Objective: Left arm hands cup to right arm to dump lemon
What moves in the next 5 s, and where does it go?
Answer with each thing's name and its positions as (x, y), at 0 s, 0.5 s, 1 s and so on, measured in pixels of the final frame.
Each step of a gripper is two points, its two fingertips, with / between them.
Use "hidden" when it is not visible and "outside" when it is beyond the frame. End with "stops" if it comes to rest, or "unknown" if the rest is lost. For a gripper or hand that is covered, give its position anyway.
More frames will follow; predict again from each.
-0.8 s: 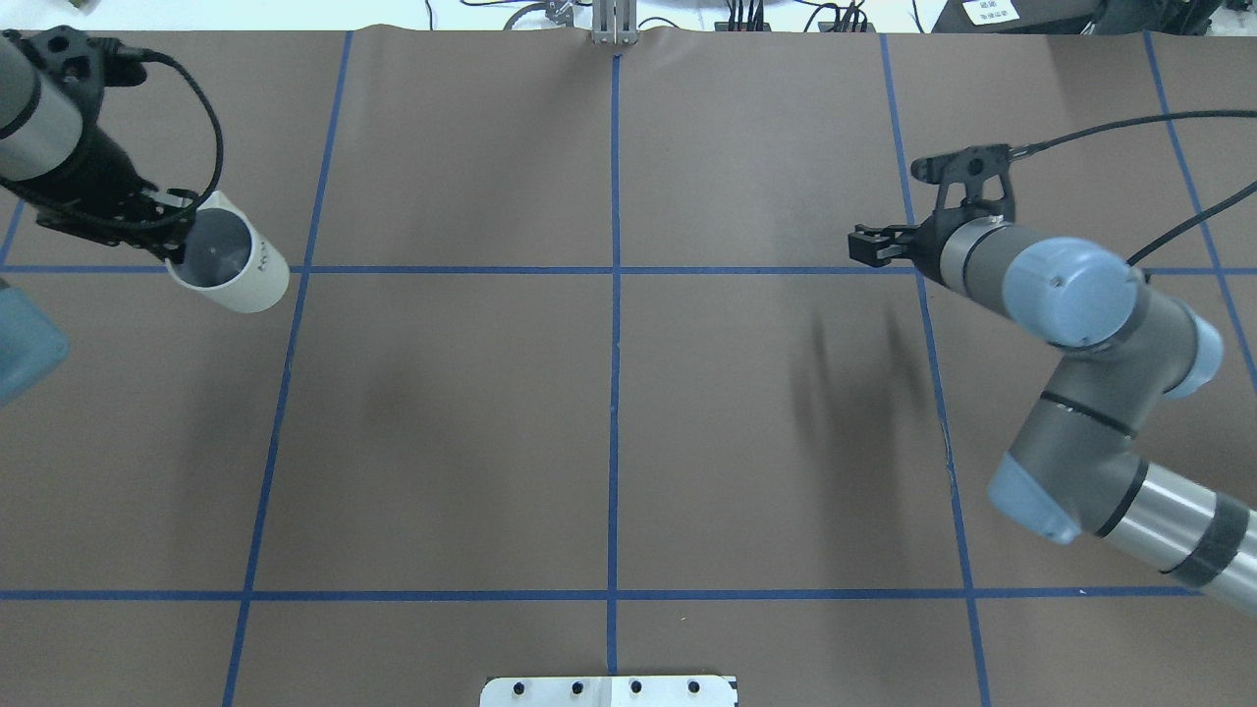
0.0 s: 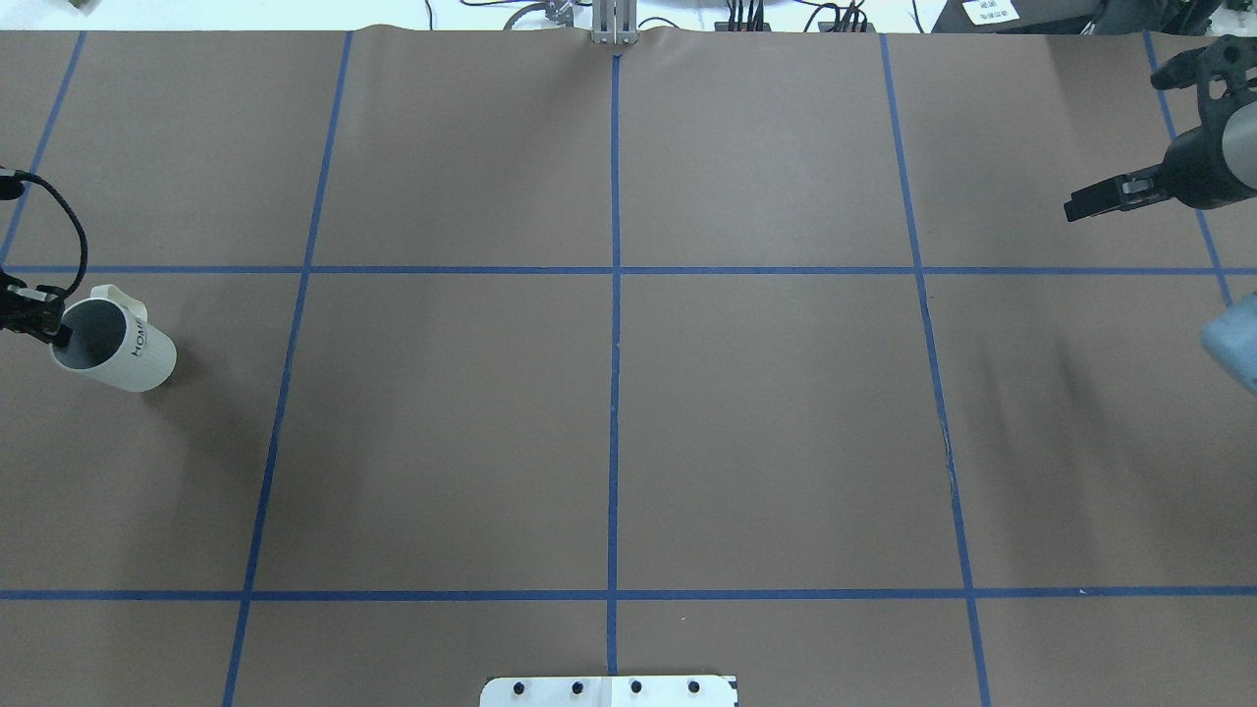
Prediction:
white mug: (114, 340) (105, 360) (100, 369) stops
robot's left gripper: (64, 337)/(67, 337) (50, 357)/(52, 357) (8, 345)/(60, 343) outside outside outside outside outside outside outside outside
robot's right gripper: (1066, 215)/(1138, 199) (1091, 216)/(1164, 199) (1105, 228)/(1178, 211) (1155, 238)/(1229, 224) outside outside outside outside outside outside outside

